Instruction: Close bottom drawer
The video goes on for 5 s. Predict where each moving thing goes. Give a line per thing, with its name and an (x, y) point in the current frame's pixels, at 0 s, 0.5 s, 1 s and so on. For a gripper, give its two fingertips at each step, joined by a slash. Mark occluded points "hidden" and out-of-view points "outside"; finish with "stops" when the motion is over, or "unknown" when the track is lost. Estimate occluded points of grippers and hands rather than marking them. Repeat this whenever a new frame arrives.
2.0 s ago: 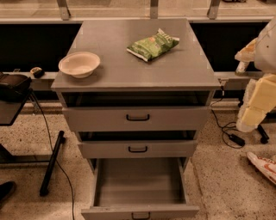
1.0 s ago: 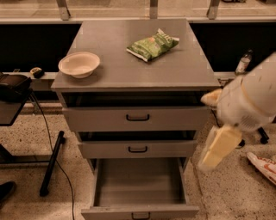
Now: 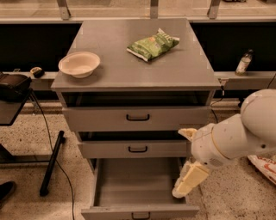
robot gripper: (179, 131)/(176, 196) (174, 149)/(171, 203) (174, 159)/(170, 209) (174, 163)/(172, 212) (175, 167)/(175, 213) (178, 177)/(182, 218) (177, 180)/(183, 218) (176, 184)/(183, 218) (174, 200)/(175, 218) (173, 216)/(173, 218) (170, 218)/(170, 218)

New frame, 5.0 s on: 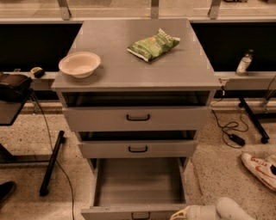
grey drawer with black handle: (140, 188) (140, 188) (140, 188) (140, 188) (140, 187) (140, 186) (140, 185) (140, 183) (139, 178) (139, 172) (139, 164)
robot gripper: (170, 218)/(170, 218) (170, 218)/(169, 218) (168, 218)/(168, 218) (162, 218)/(161, 218) (159, 218)/(158, 218) (157, 215)/(156, 217) (156, 212)/(155, 214) (150, 209)/(148, 212) (144, 202)/(142, 205) (139, 193)/(137, 195) (136, 181)/(135, 183)

